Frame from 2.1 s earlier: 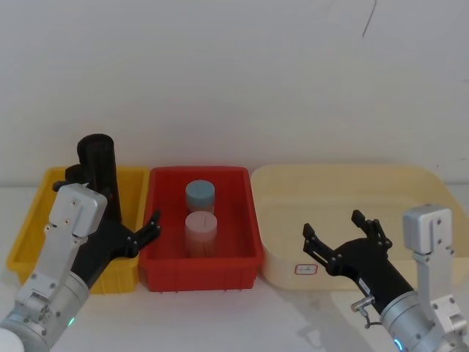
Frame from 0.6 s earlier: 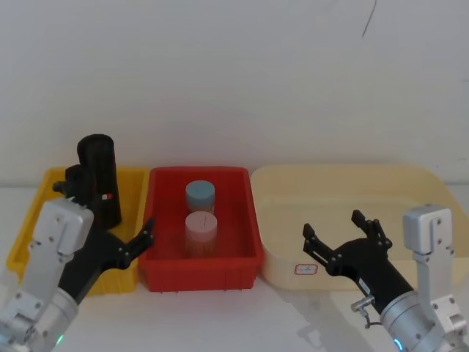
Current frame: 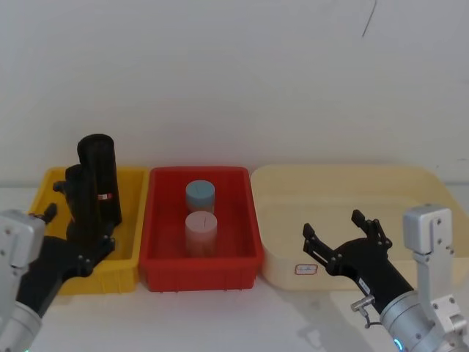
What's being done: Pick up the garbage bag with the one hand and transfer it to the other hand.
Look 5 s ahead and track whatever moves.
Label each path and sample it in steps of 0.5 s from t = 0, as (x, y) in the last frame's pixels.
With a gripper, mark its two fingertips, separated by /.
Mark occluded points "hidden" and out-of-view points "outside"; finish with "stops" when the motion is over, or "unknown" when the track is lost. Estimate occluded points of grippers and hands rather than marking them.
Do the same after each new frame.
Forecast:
black garbage bag roll: (84, 213) (84, 213) (84, 213) (84, 213) (84, 213) (89, 214) (89, 214) (87, 202) (102, 169) (140, 136) (198, 128)
robot's left gripper: (60, 208)/(114, 227) (39, 207)/(93, 221) (49, 200)/(100, 214) (62, 190)/(111, 205) (70, 182)/(117, 197) (81, 183)/(116, 195) (82, 188)/(105, 195) (83, 180)/(103, 186) (97, 135)/(117, 144) (141, 104)/(159, 116) (201, 99)/(217, 112)

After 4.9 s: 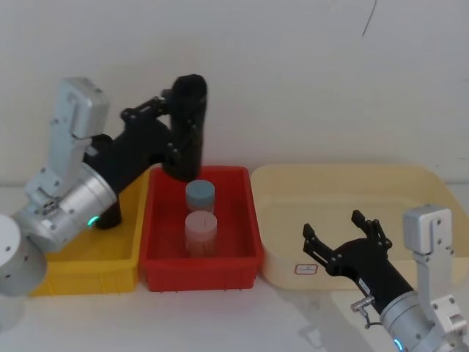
black garbage bag roll: (185, 128) (251, 132) (281, 142) (294, 151) (295, 154) stops
robot's left gripper: (187, 98)/(204, 111) (255, 103)/(270, 116) (291, 113)/(305, 127) (295, 121)/(309, 134) stops
robot's right gripper: (306, 230)/(352, 215) (306, 230)/(352, 215) (306, 230)/(352, 215) (306, 230)/(352, 215) (303, 229)/(349, 214) (290, 219)/(336, 204) (286, 209)/(331, 195) (279, 202)/(323, 187) (271, 197)/(315, 181) (265, 191)/(308, 177) (273, 182)/(301, 173)

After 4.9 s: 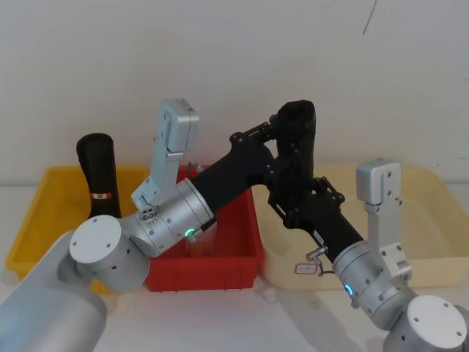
black garbage bag roll: (295, 155) (295, 154) (305, 150) (329, 162) (336, 179) (342, 192) (347, 190) (351, 187) stops
robot's left gripper: (295, 124)/(310, 137) (295, 124)/(310, 137) (292, 120)/(315, 141) (285, 115)/(321, 148) (285, 115)/(321, 148) (285, 115)/(321, 148) (282, 115)/(319, 147) (250, 112)/(290, 143) (192, 114)/(237, 142) (135, 116)/(185, 140) (106, 118)/(160, 142)
robot's right gripper: (271, 183)/(302, 174) (276, 179)/(302, 172) (278, 176)/(305, 169) (287, 173)/(313, 167) (311, 168)/(337, 168) (333, 168)/(369, 172) (347, 161)/(392, 168) (341, 151)/(388, 155) (315, 161)/(361, 159) (269, 190)/(313, 179) (224, 214)/(267, 196)

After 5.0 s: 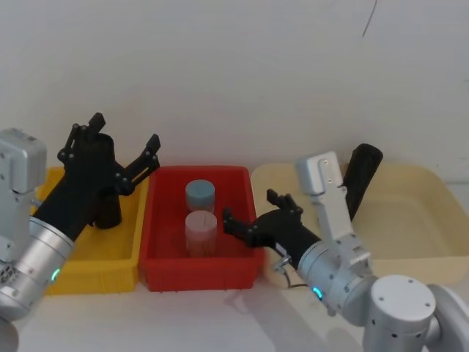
pink-lidded toothpick jar: (201, 235) (201, 235) (201, 235) (201, 235) (201, 235) (198, 235) (199, 231) (216, 208) (260, 176) (303, 159) (316, 193)
robot's left gripper: (106, 118)/(160, 142) (96, 119)/(151, 142) stops
robot's right gripper: (224, 214)/(267, 196) (203, 222)/(244, 201) (183, 230)/(223, 206) (178, 230)/(217, 207) (178, 231)/(217, 209) (178, 235)/(208, 215) (180, 232)/(204, 215) (195, 197)/(222, 182) (238, 158)/(268, 146) (290, 144)/(321, 135) (320, 162)/(350, 155)

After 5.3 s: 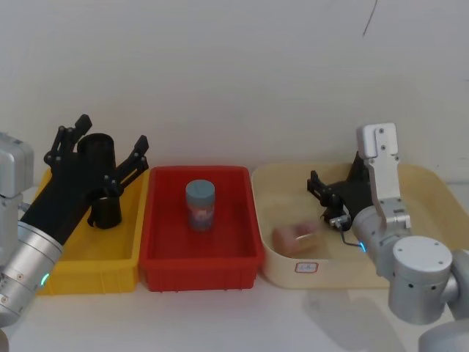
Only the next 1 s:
robot's right gripper: (314, 178)/(352, 171) (299, 184)/(342, 179) (281, 179)/(325, 173)

